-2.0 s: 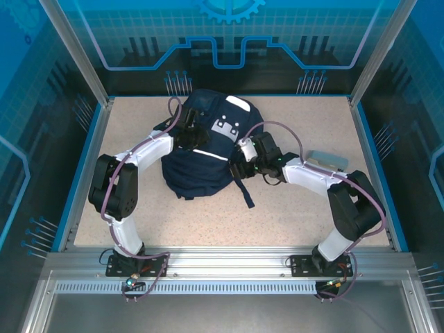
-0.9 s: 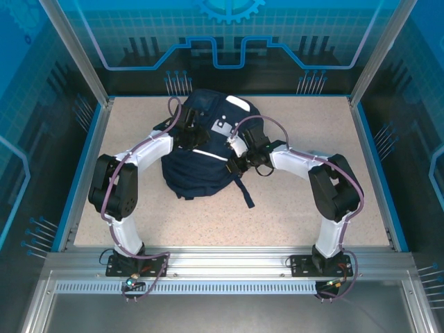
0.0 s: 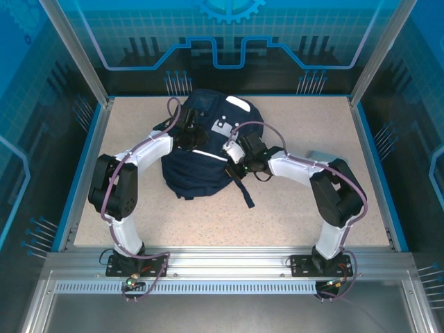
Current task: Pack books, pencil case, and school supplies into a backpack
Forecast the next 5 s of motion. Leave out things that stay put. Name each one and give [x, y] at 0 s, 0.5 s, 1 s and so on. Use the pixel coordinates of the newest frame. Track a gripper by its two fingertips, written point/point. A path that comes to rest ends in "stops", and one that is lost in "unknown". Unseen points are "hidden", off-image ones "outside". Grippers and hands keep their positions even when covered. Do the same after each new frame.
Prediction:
left gripper: [207, 139]/[206, 135] [206, 142]/[205, 137] [210, 142]/[205, 133] [214, 162]/[211, 153] [218, 183]/[216, 173] [222, 180]/[220, 171] [221, 180]/[219, 173] [218, 181]/[216, 175] [216, 182]/[215, 176] [211, 184]/[211, 179] [209, 183]/[210, 178]
right gripper: [230, 175]/[226, 171] [218, 184]/[214, 180] [218, 187]/[214, 176] [225, 178]/[224, 167] [232, 170]/[234, 158] [233, 169]/[236, 157] [233, 170]/[236, 158] [234, 173]/[228, 160] [223, 166]/[222, 157] [223, 165]/[225, 158] [234, 157]/[236, 152]

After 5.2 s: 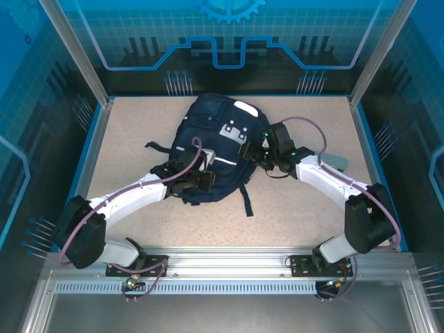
navy backpack: [218, 147] [223, 154] [227, 159] [226, 158] [225, 155] [223, 149] stops
light blue and beige pencil case: [327, 162] [327, 162] [327, 162] [327, 162] [327, 162] [327, 162] [327, 162] [327, 162] [327, 162] [325, 163] [313, 166]
left gripper: [213, 184]/[214, 178] [226, 187]/[228, 182] [233, 189]/[235, 185] [212, 185]/[213, 180] [192, 173]/[193, 168] [190, 162]/[191, 157] [190, 163]/[189, 151] [189, 163]/[187, 146] [186, 164]/[185, 147] stops
right gripper: [239, 153]/[241, 148] [247, 165]/[250, 160] [254, 174]/[256, 169] [253, 172]/[255, 167] [253, 165]/[255, 161] [250, 160]/[251, 155] [278, 155]/[284, 146] [307, 155]/[310, 139] [331, 171]/[313, 145] [328, 174]/[316, 151] [317, 179]/[303, 162]

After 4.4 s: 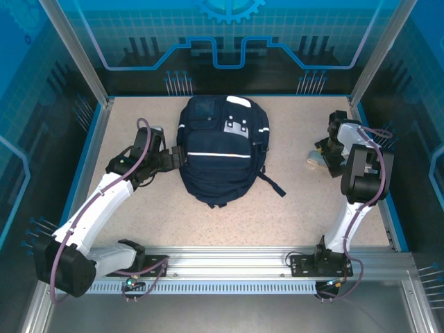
light blue and beige pencil case: [327, 162] [315, 166] [303, 169] [293, 173] [284, 178] [282, 178] [285, 175] [284, 171] [283, 170] [282, 169] [277, 172]
left gripper: [185, 164]/[183, 148] [185, 165]/[183, 148] [185, 165]/[183, 148] [185, 165]/[183, 149] [186, 165]/[184, 149] [195, 166]/[194, 150] [209, 168]/[211, 152] [230, 181]/[241, 171] [226, 180]/[238, 172] [221, 166]/[234, 157] [215, 168]/[227, 161]
right gripper: [330, 173]/[318, 148] [320, 178]/[306, 159] [309, 182]/[293, 170] [300, 183]/[283, 176] [292, 179]/[277, 174] [291, 176]/[277, 170] [294, 173]/[282, 164] [294, 171]/[283, 161] [293, 171]/[283, 160] [293, 170]/[283, 160] [288, 173]/[278, 162]

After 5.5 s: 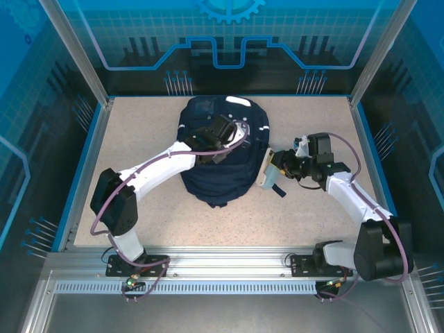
light blue and beige pencil case: [269, 169] [254, 166] [244, 152] [236, 145] [234, 148] [229, 148] [223, 146] [222, 146] hidden hidden hidden
left gripper: [218, 160]/[223, 157] [225, 148]/[228, 145] [230, 145]/[233, 141] [232, 141]/[235, 137] [232, 139]/[235, 135] [231, 139]/[234, 135] [229, 141]/[232, 134] [230, 145]/[232, 131] [212, 149]/[209, 136] [189, 152]/[185, 142] [178, 154]/[174, 146]
right gripper: [280, 172]/[271, 161] [264, 168]/[255, 157] [254, 154]/[246, 143] [245, 147]/[240, 136] [243, 151]/[239, 138] [240, 151]/[236, 138] [232, 147]/[231, 137] [239, 155]/[235, 144] [229, 171]/[227, 159] [205, 174]/[205, 163] [189, 171]/[184, 162]

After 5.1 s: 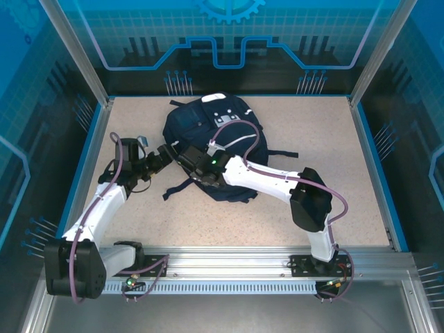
left gripper: [176, 154]/[171, 146] [176, 154]/[171, 146] [176, 155]/[171, 146] [181, 157]/[178, 142] [196, 158]/[189, 145] [199, 158]/[191, 145] [200, 156]/[193, 146] [185, 151]/[179, 143] [177, 154]/[173, 148] [180, 160]/[176, 154] [181, 162]/[177, 157]
right gripper: [186, 171]/[180, 162] [186, 171]/[179, 162] [185, 171]/[179, 163] [194, 176]/[191, 171] [198, 177]/[196, 172] [205, 180]/[204, 175] [221, 180]/[218, 174] [210, 180]/[207, 172] [195, 179]/[191, 170] [192, 178]/[189, 170] [220, 178]/[217, 170]

